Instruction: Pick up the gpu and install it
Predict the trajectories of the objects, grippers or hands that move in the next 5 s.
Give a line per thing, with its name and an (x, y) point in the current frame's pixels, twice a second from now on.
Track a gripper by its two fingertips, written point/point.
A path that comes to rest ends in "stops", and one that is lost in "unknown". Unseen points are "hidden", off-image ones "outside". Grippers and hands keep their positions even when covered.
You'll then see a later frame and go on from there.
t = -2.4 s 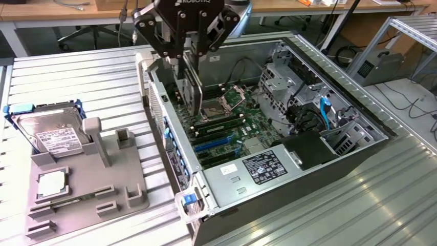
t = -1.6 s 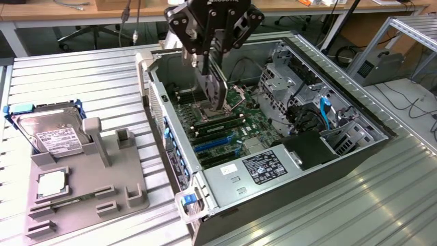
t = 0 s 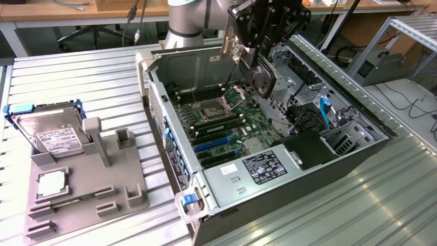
graphics card: (251, 66) (260, 62) (271, 59) (281, 56) (289, 55) (293, 54) stops
gripper: (258, 62)/(250, 63) (270, 59)/(262, 61) (279, 58)/(271, 59) (292, 55)/(285, 57) (302, 53)/(295, 55) (305, 53)/(298, 54) (306, 53)/(300, 54) stops

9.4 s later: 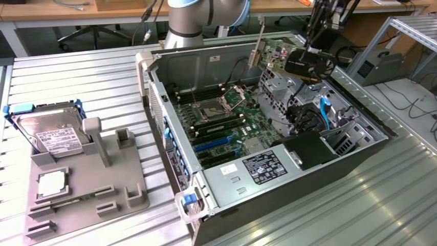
graphics card: (294, 59) (294, 60) (294, 61) (294, 62) (294, 63) (294, 63) (293, 63) (292, 64) (290, 64) (287, 65) (284, 66)
gripper: (306, 55)/(306, 60) (306, 55)/(307, 60) (305, 55)/(308, 60) (305, 56)/(309, 61) (305, 56)/(310, 61) (305, 56)/(310, 61) (305, 56)/(310, 61) (304, 56)/(308, 61) (301, 56)/(305, 61) (296, 59)/(300, 64) (295, 59)/(300, 64)

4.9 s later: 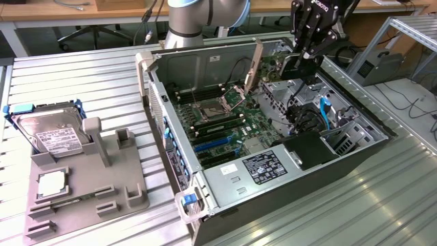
graphics card: (284, 66) (284, 67) (283, 68) (282, 70) (281, 72) (279, 74) (276, 76) (273, 78) (270, 80) (266, 84) (263, 86)
gripper: (295, 59)/(300, 64) (295, 59)/(299, 65) (294, 60)/(299, 65) (293, 62)/(298, 67) (292, 64)/(296, 70) (290, 66)/(294, 71) (287, 67)/(291, 72) (284, 68)/(288, 74) (281, 72)/(285, 77) (277, 75)/(281, 81) (275, 78)/(279, 83)

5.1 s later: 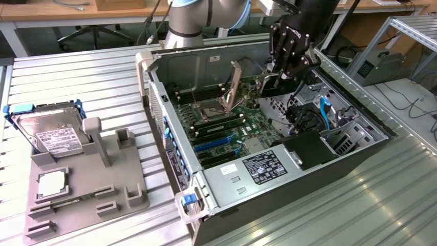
graphics card: (263, 86) (262, 87) (261, 88) (260, 89) (259, 90) (258, 92) (257, 94) (256, 95) (256, 96) (255, 98) (253, 100)
gripper: (274, 78)/(278, 84) (273, 80)/(277, 85) (273, 80)/(277, 85) (272, 80)/(276, 86) (271, 81)/(275, 87) (270, 83)/(274, 89) (267, 87)/(271, 93) (267, 88)/(270, 94) (267, 88)/(270, 94) (266, 90)/(269, 95) (264, 93)/(268, 98)

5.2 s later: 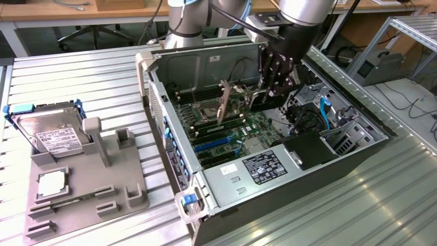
graphics card: (252, 101) (250, 104) (248, 108) (246, 111) (245, 112) (244, 112) (244, 113) (243, 114) (241, 115) (239, 116) (237, 117)
gripper: (263, 94)/(267, 100) (261, 97)/(265, 102) (259, 101)/(262, 106) (256, 103)/(260, 108) (255, 105)/(258, 110) (255, 105)/(258, 110) (254, 106)/(257, 111) (252, 107)/(256, 112) (251, 108)/(254, 113) (249, 109)/(252, 114) (247, 109)/(250, 115)

